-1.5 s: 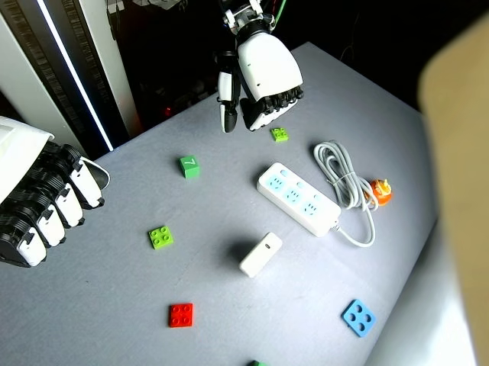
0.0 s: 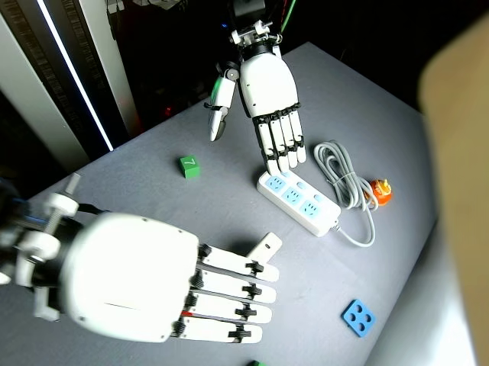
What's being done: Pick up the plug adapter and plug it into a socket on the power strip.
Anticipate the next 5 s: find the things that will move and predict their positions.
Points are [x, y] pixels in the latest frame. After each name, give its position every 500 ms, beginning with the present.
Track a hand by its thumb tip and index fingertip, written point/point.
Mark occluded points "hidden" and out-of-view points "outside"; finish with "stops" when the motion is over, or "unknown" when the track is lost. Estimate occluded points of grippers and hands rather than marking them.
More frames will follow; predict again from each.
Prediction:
left robot hand: [173, 240]/[278, 274] [208, 243]/[297, 278] [243, 246]/[316, 281] [247, 246]/[308, 274] [249, 249]/[296, 277] [251, 249]/[287, 272] [251, 249]/[275, 266] [251, 249]/[270, 264] [245, 251]/[264, 265] [251, 244]/[271, 258] [287, 241]/[313, 252]
right robot hand: [213, 140]/[274, 175] [211, 145]/[269, 179] [209, 150]/[265, 183] stops

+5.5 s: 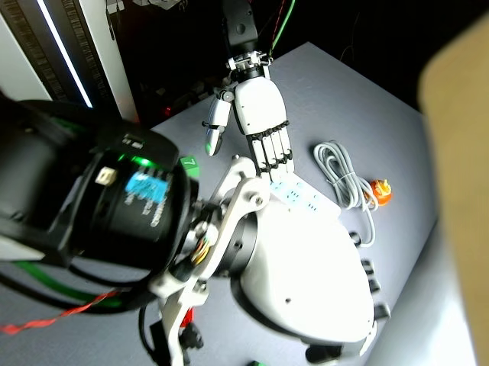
white plug adapter: hidden [286, 276] hidden [313, 233] [318, 211] [315, 205] stops
left robot hand: [294, 269]/[323, 280] [278, 264]/[306, 273] [298, 253]/[323, 264] [306, 225]/[329, 234] [312, 201]/[333, 212] [310, 195]/[330, 206] [310, 197]/[330, 208] [308, 197]/[328, 208] stops

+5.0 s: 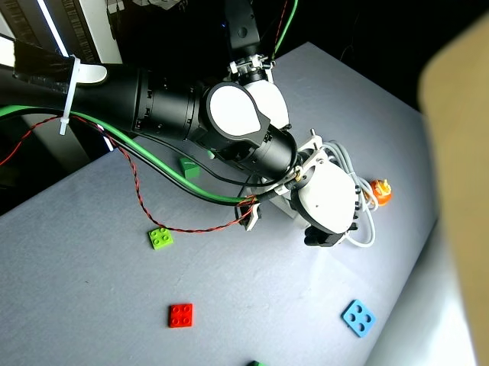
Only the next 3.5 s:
left robot hand: [307, 197]/[325, 209] [307, 197]/[326, 210] [307, 195]/[336, 208] [306, 191]/[348, 207] [294, 178]/[354, 194] [223, 185]/[280, 219] [200, 178]/[255, 227] [198, 173]/[224, 216]
right robot hand: [212, 159]/[266, 185] [212, 159]/[266, 185] [213, 159]/[266, 185] [213, 159]/[267, 185] [218, 158]/[269, 185] [225, 152]/[270, 185] [248, 145]/[297, 167] [254, 138]/[289, 140]

